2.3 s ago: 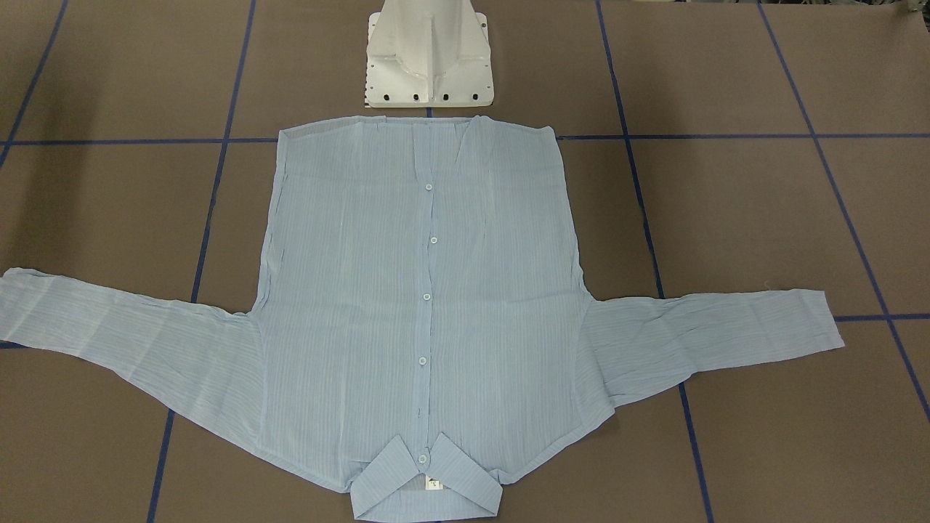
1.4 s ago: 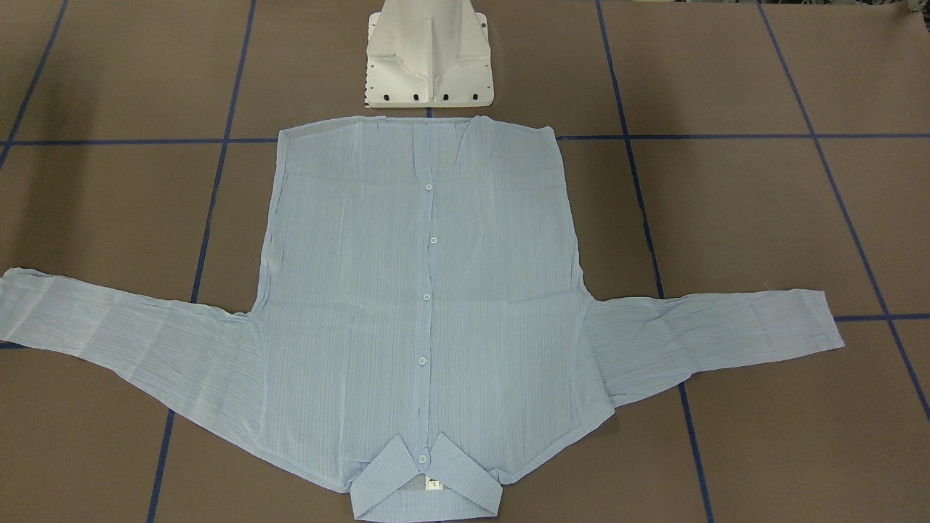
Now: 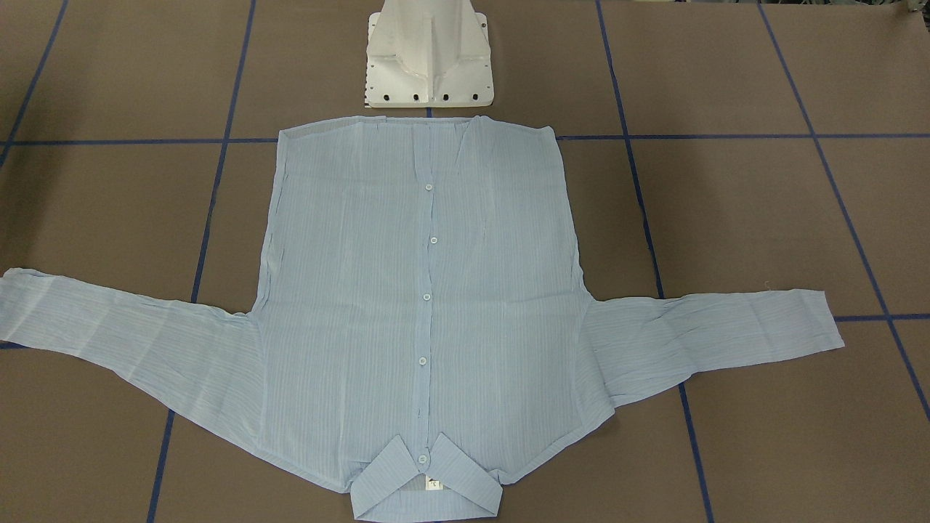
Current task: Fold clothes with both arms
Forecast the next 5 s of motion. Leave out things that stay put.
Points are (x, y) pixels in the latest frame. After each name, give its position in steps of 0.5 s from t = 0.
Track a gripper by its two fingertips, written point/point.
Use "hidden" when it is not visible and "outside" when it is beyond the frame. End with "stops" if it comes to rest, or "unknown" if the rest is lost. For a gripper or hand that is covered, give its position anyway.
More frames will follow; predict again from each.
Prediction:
light blue button-up shirt: (418, 317) (418, 317) (418, 317) (418, 317) (418, 317) (418, 317) (418, 317) (419, 317) (420, 317) (423, 317) (437, 316)
robot's right gripper: outside outside outside outside (16, 287)/outside (19, 284)/outside (23, 285)/outside (16, 286)/(14, 286) (29, 283)/(28, 283) (73, 306)/(72, 306) (238, 334)/(236, 334)

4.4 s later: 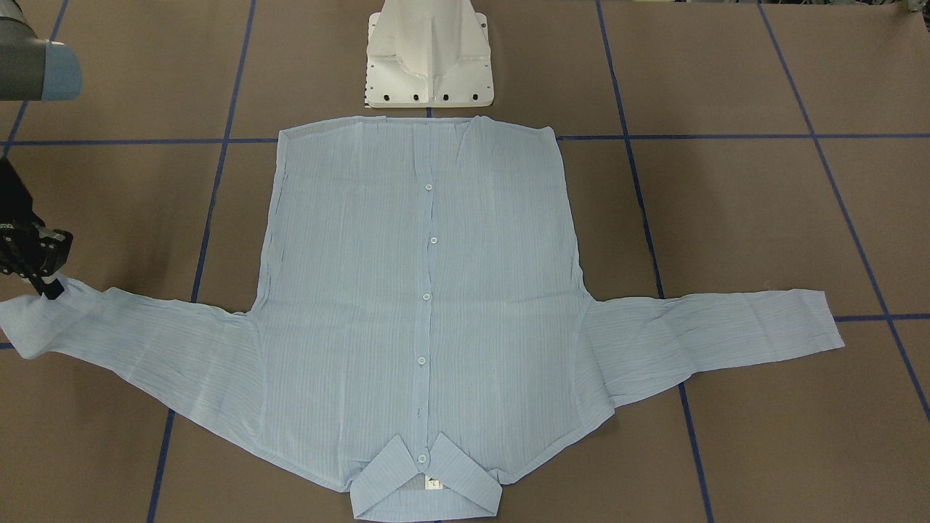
light blue button-up shirt: (420, 317) (434, 316) (448, 315) (452, 315) stops
robot's left gripper: outside outside outside outside outside outside outside outside/(866, 249) (884, 292)/(827, 272) (851, 299)/(811, 291) (841, 301)/(805, 294)
robot's right gripper: (55, 296)/(54, 296) (197, 332)/(195, 332) (369, 329)/(367, 330) (468, 313)/(466, 313) (522, 305)/(502, 308) (538, 304)/(479, 307) (446, 353)/(379, 346) (198, 331)/(122, 337) outside outside outside

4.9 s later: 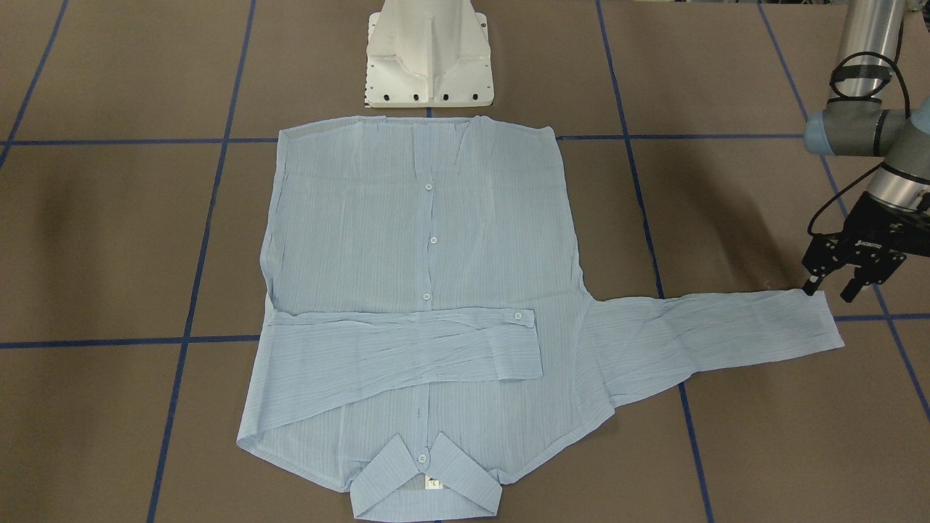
light blue button-up shirt: (456, 315) (456, 315) (456, 315) (456, 315) (456, 315) (455, 315) (449, 315) (443, 315) (437, 315) (431, 314) (425, 314)
robot's left gripper: (843, 301)/(806, 294) (834, 300)/(799, 294) (832, 299)/(797, 293) (827, 299)/(796, 293) (816, 299)/(803, 296) (805, 296)/(804, 296) (777, 287)/(777, 287) (693, 279)/(693, 279) (525, 269)/(525, 269) (412, 278)/(411, 278) (368, 288)/(367, 288)

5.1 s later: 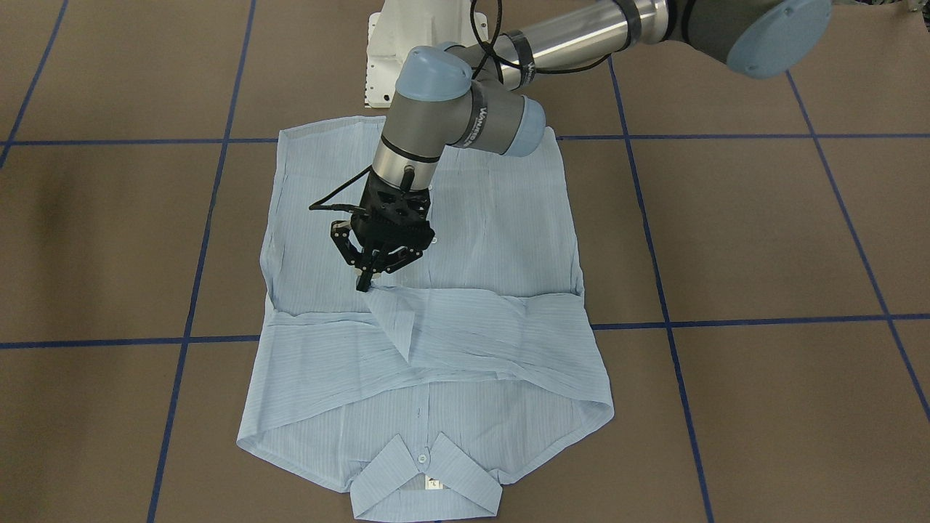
robot's left gripper: (363, 288)/(363, 288) (363, 293)/(344, 289) (381, 282)/(325, 265) (446, 245)/(393, 223) (518, 201)/(470, 178) (546, 169)/(501, 157) (559, 153)/(519, 148) (563, 144)/(525, 141) (556, 138)/(529, 137) (547, 136)/(535, 136) (536, 130)/(536, 130)
robot's right gripper: outside outside outside (51, 206)/outside (214, 174)/(159, 175) (262, 151)/(211, 150) (262, 148)/(212, 146) stops

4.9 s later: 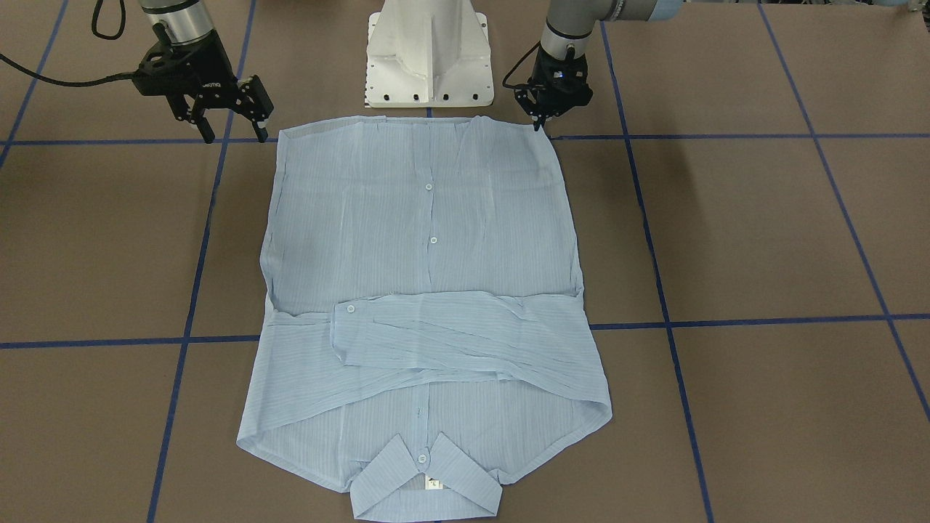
light blue button-up shirt: (424, 314) (424, 314) (424, 314) (424, 314) (424, 314) (424, 314) (424, 314) (424, 294) (423, 249) (421, 204) (424, 235)
robot's left gripper: (537, 130)/(536, 130) (532, 129)/(532, 129) (531, 131)/(531, 131) (528, 127)/(528, 127) (528, 127)/(528, 127) (527, 125)/(527, 125) (527, 125)/(527, 125) (527, 124)/(527, 124) (524, 102)/(524, 102) outside (526, 42)/(525, 42)
robot's right gripper: (264, 142)/(215, 143) (251, 138)/(207, 138) (272, 140)/(241, 141) (289, 150)/(264, 149) (294, 144)/(270, 144) (293, 142)/(274, 142) (292, 140)/(276, 140) (285, 140)/(283, 140) (280, 114)/(280, 114) (261, 28)/(261, 28) (257, 42)/(257, 42)

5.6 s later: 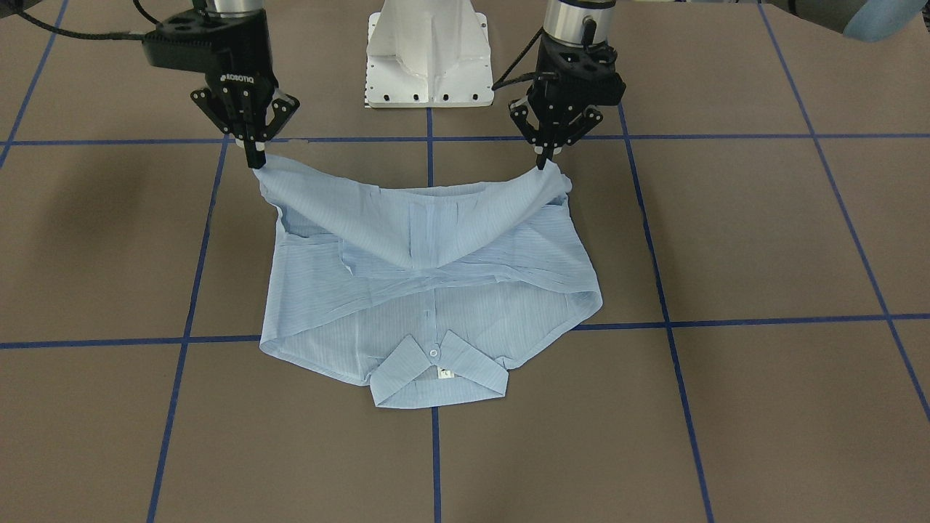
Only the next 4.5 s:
robot's left gripper: (543, 168)/(543, 168) (551, 251)/(551, 251) (574, 313)/(574, 313) (597, 333)/(596, 333) (606, 326)/(574, 321) (607, 274)/(555, 263) (581, 226)/(535, 217) (576, 222)/(541, 217) (580, 218)/(546, 214) (553, 205)/(546, 204)
robot's right gripper: (259, 168)/(259, 168) (255, 285)/(255, 285) (250, 346)/(250, 346) (264, 351)/(264, 350) (280, 351)/(237, 344) (279, 340)/(219, 333) stops

